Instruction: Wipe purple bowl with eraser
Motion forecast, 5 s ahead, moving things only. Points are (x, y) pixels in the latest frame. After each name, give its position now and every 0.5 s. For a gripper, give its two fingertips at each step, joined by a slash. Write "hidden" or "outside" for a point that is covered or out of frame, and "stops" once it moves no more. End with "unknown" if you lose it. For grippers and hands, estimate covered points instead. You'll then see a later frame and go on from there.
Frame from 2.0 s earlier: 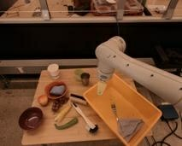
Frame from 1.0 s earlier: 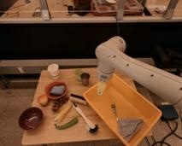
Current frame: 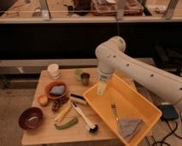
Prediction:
orange plastic bin: (123, 110) (123, 110) (123, 110) (123, 110) (123, 110) (123, 110) (123, 110) (123, 110) (124, 111) (125, 111) (126, 112)
robot's right gripper: (100, 92)/(103, 74) (99, 92)/(102, 74) (89, 92)/(94, 74) (89, 92)/(94, 74) (77, 96)/(81, 78) (70, 101)/(73, 84) (70, 104)/(74, 87) (72, 106)/(75, 89) (74, 106)/(77, 90) (77, 102)/(79, 93) (78, 95)/(79, 94)

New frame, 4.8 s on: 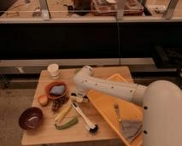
black and beige eraser: (79, 98) (77, 94) (67, 89) (52, 93) (50, 93) (48, 94) (38, 102) (28, 110) (25, 115) (24, 117) (24, 117)
robot's right gripper: (79, 98)/(79, 95) (77, 92)/(77, 91) (67, 87)/(67, 86) (52, 91)/(52, 90) (50, 91)/(50, 90) (48, 92)/(48, 91) (27, 101)/(26, 100) (26, 109)/(25, 108) (25, 113)/(24, 112) (24, 115)/(24, 114) (24, 114)/(24, 113)

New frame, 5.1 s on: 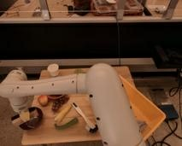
black and beige eraser: (24, 117) (25, 119) (30, 120) (36, 115) (35, 108) (28, 108) (24, 113) (26, 120) (32, 121) (35, 118) (32, 113)
robot's right gripper: (24, 115)/(24, 113) (25, 117)/(24, 116) (28, 119)/(28, 117) (36, 113)/(36, 112) (36, 106)/(36, 105) (29, 105)/(28, 104) (23, 112)/(23, 111) (25, 117)/(25, 116) (31, 120)/(31, 118) (35, 115)/(35, 114) (33, 110)/(32, 109)

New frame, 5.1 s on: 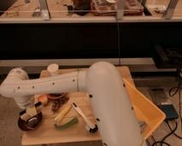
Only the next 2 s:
black and beige eraser: (31, 112) (24, 111) (21, 116) (25, 121) (31, 122)
robot's right gripper: (32, 109)/(31, 108) (24, 109)/(23, 108) (19, 114)/(19, 113) (22, 119)/(22, 118) (31, 121)/(30, 119)

